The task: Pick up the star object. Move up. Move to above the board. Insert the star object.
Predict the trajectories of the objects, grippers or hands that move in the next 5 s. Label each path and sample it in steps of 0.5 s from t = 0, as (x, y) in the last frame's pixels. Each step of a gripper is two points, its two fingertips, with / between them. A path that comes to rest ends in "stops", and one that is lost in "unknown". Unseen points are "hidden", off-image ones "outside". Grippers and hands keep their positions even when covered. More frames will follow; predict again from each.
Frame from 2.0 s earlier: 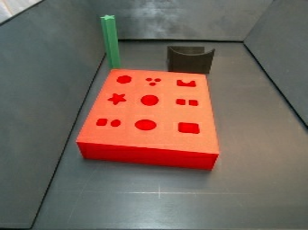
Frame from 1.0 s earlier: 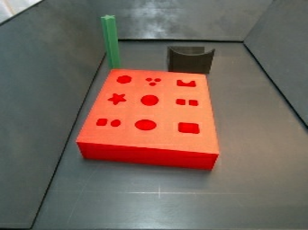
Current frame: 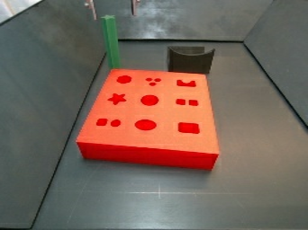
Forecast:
green star-shaped peg: (111, 45) (107, 45) (103, 46) (100, 44) (99, 44) (99, 37) (97, 22) (98, 8) (101, 4) (105, 1) (121, 4)
gripper: (132, 16)/(99, 20) (117, 32)/(85, 33) (109, 32)/(94, 33) (106, 30)/(91, 31) (105, 30)/(90, 31) (104, 22)/(89, 23) outside/(86, 0) outside outside outside outside

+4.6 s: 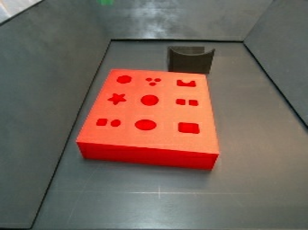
green star-shaped peg: (106, 1) (125, 5) (143, 9) (126, 18) (110, 33) (108, 41) (105, 50) (111, 58) (110, 60) stops
gripper: outside outside outside outside (122, 2)/outside (116, 34)/(100, 27) (115, 36)/(102, 29) (120, 43)/(108, 36) (119, 46)/(107, 38) (117, 47)/(107, 39) (116, 47)/(109, 38)

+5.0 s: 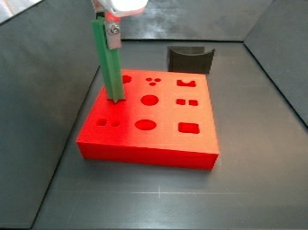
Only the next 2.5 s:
green star-shaped peg: (108, 60) (109, 63) (110, 65) (111, 69) (111, 77) (112, 84)
gripper: (116, 47)/(109, 38) (115, 48)/(109, 39) (117, 52)/(111, 43) (118, 56)/(111, 47) (119, 69)/(113, 60) (119, 76)/(113, 67)

